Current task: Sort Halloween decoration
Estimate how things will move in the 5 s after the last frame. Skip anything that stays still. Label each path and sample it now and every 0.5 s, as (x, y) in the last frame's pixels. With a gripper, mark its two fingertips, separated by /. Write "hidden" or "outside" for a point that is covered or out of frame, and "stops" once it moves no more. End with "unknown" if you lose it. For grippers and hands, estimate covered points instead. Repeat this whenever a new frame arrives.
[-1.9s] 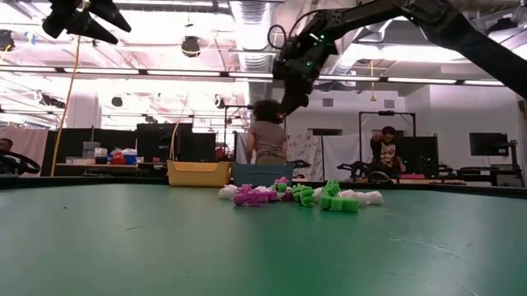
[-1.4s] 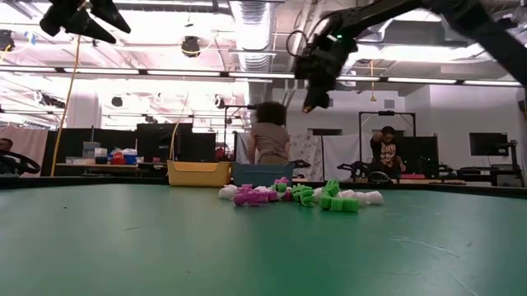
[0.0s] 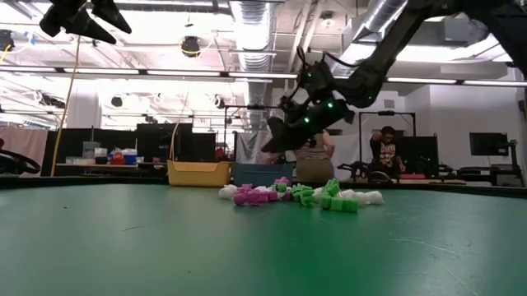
white Halloween figurine: (371, 198) (371, 198) (371, 198) (371, 198) (371, 198) (371, 198) (371, 198) (371, 198) (371, 198) (371, 196) (372, 187)
robot's left gripper: (118, 42)/(132, 32) (120, 43)/(134, 34) (120, 43)/(134, 34) (121, 43)/(135, 34) (124, 44)/(136, 34) (126, 44)/(136, 34) (132, 37)/(141, 26) (133, 36)/(142, 24) (138, 40)/(147, 29) (140, 46)/(151, 37) (140, 47)/(151, 38)
robot's right gripper: (265, 149)/(267, 149) (267, 155)/(272, 156) (267, 156)/(273, 157) (257, 121)/(265, 124) (291, 75)/(296, 79) (325, 115)/(329, 119) (350, 165)/(357, 166) (366, 174)/(374, 174) (345, 200)/(356, 201) (361, 235)/(371, 234) (359, 215)/(364, 216)

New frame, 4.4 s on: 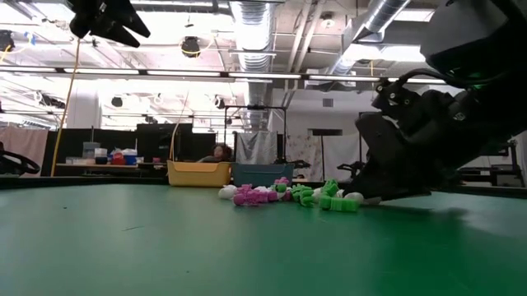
white Halloween figurine: (371, 198) (371, 189) (364, 170) (315, 127) (265, 117) (231, 123) (202, 129) hidden hidden hidden hidden
robot's right gripper: (356, 228)/(367, 228) (360, 223)/(366, 224) (342, 164)/(346, 165) (294, 119)/(299, 121) (239, 115)/(243, 116) (199, 110)/(203, 112) (198, 124)/(202, 126) (217, 140)/(220, 142) (212, 145)/(216, 146) (212, 144)/(217, 147) (207, 110)/(212, 113)

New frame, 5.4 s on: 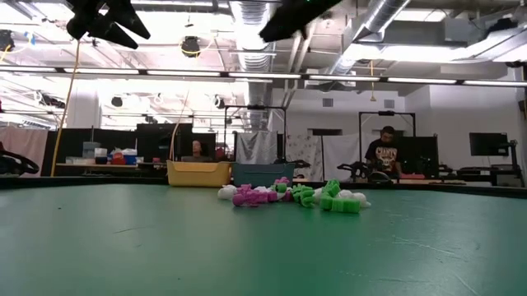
robot's left gripper: (139, 47)/(150, 38) (140, 48)/(151, 38) (140, 48)/(151, 38) (143, 52)/(155, 43) (144, 53)/(156, 44) (146, 56)/(158, 47) stops
robot's right gripper: (261, 37)/(264, 40) (366, 30)/(369, 33) (364, 102)/(370, 104) (328, 153)/(335, 154) (319, 162)/(333, 165) (311, 191)/(327, 193) (320, 191)/(337, 192) (328, 177)/(344, 177) (326, 194)/(335, 192) (322, 195)/(327, 193) (334, 201)/(337, 198)

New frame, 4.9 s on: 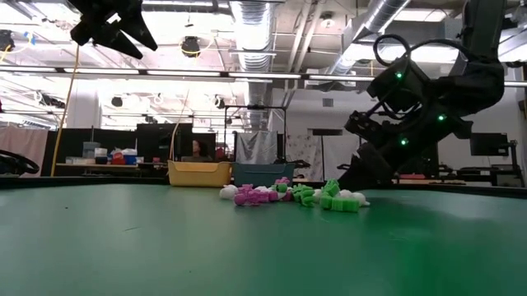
robot's right gripper: (334, 201)/(337, 198) (336, 209)/(338, 205) (331, 220)/(334, 216) (323, 211)/(325, 209) (290, 184)/(293, 184) (259, 150)/(263, 150) (242, 116)/(246, 116) (213, 119)/(218, 119) (208, 138)/(213, 139) (217, 147)/(224, 148) (215, 146)/(225, 148)

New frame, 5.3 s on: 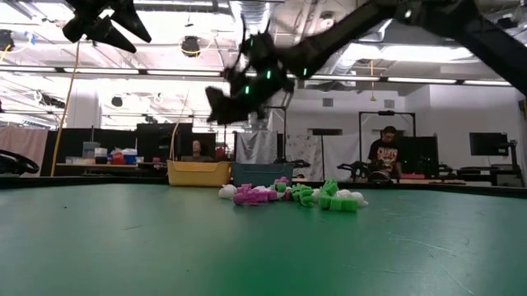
small Halloween trinket: hidden hidden hidden hidden hidden hidden hidden hidden hidden (212, 155) (203, 132)
robot's right gripper: (210, 119)/(219, 121) (258, 73)/(265, 77) (263, 109)/(275, 112) (225, 158)/(240, 158) (221, 170)/(236, 170) (226, 191)/(239, 191) (231, 194)/(239, 194) (233, 194)/(237, 194) (224, 184)/(226, 184) (206, 152)/(208, 152) (202, 130)/(204, 130)

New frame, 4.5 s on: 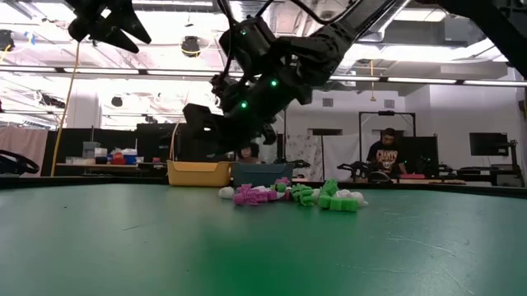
small Halloween trinket: (212, 155) (203, 132) (212, 124) (221, 128) (219, 134) (216, 146) (218, 153) (220, 157) (219, 157) hidden hidden
robot's right gripper: (206, 152)/(208, 152) (202, 130)/(204, 130) (214, 122)/(216, 122) (221, 128)/(222, 129) (218, 129)/(220, 129) (210, 144)/(211, 144) (216, 152)/(217, 153) (216, 155)/(219, 156) (215, 155)/(219, 156) (210, 150)/(219, 154) (235, 87)/(240, 91)

